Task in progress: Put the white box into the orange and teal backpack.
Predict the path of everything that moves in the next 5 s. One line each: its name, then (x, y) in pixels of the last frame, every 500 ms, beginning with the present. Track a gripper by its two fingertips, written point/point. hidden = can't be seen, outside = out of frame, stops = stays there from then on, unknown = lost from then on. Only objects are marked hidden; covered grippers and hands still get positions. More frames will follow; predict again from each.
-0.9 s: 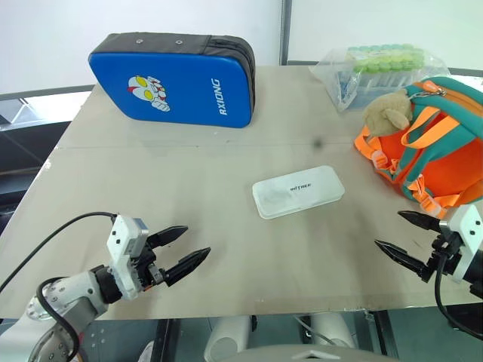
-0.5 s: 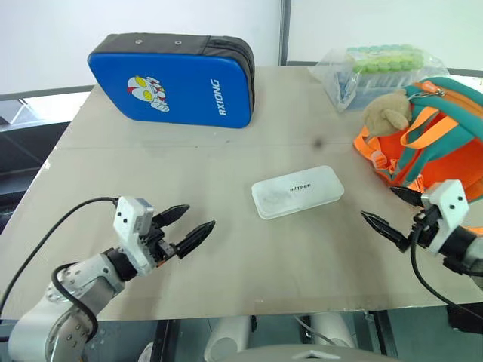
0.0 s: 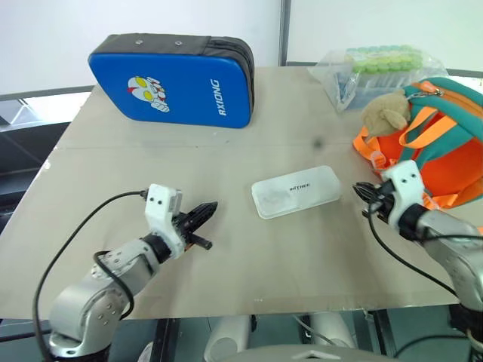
white plastic box: (298, 192) (278, 203) (265, 209) (261, 212) (257, 215) (258, 205) (276, 145) (261, 119) (211, 100) (205, 102) (222, 116)
orange and teal backpack: (438, 143) (434, 142) (432, 142) (432, 142) (432, 142) (432, 142) (432, 142) (428, 136) (358, 131) (322, 136) (320, 139)
beige plush keychain: (387, 114) (382, 114) (379, 114) (379, 114) (379, 114) (379, 114) (379, 114) (377, 107) (300, 108) (281, 136) (291, 150)
left gripper: (218, 202)/(214, 203) (228, 216)/(223, 215) (230, 223)/(225, 222) (233, 220)/(228, 222) (237, 217)/(231, 222) (242, 204)/(237, 211) (259, 148)/(254, 156) (246, 125)/(242, 132) (203, 107)/(201, 115) (195, 111)/(192, 117) (209, 125)/(205, 125)
right gripper: (352, 186)/(357, 183) (322, 197)/(325, 194) (303, 203)/(306, 200) (300, 201)/(303, 198) (296, 199)/(299, 196) (309, 193)/(318, 189) (380, 164)/(419, 160) (392, 149)/(413, 132) (318, 134)/(325, 128) (305, 146)/(308, 142) (312, 154)/(314, 150)

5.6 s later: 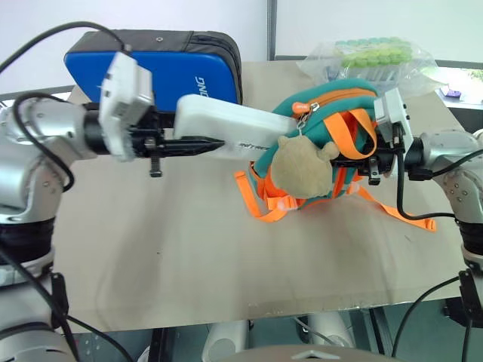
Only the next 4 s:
orange and teal backpack: (318, 143) (317, 139) (305, 130) (303, 131) (312, 138) (314, 139) (316, 140) (319, 146) (322, 152)
beige plush keychain: (303, 166) (278, 150) (239, 94) (233, 100) (245, 103) (250, 99) (240, 111) (229, 143) (218, 175)
left gripper: (225, 143)/(220, 136) (286, 141)/(282, 133) (235, 124)/(223, 108) (261, 139)/(253, 142) (236, 113)/(232, 130) (259, 98)/(251, 120) (249, 115)/(241, 128) (240, 152)/(225, 155) (231, 188)/(209, 181)
right gripper: (320, 163)/(321, 158) (304, 156)/(306, 151) (301, 131)/(305, 128) (291, 133)/(295, 130) (302, 146)/(306, 143) (306, 149)/(309, 145) (318, 154)/(326, 147) (335, 173)/(349, 157) (351, 191)/(372, 168)

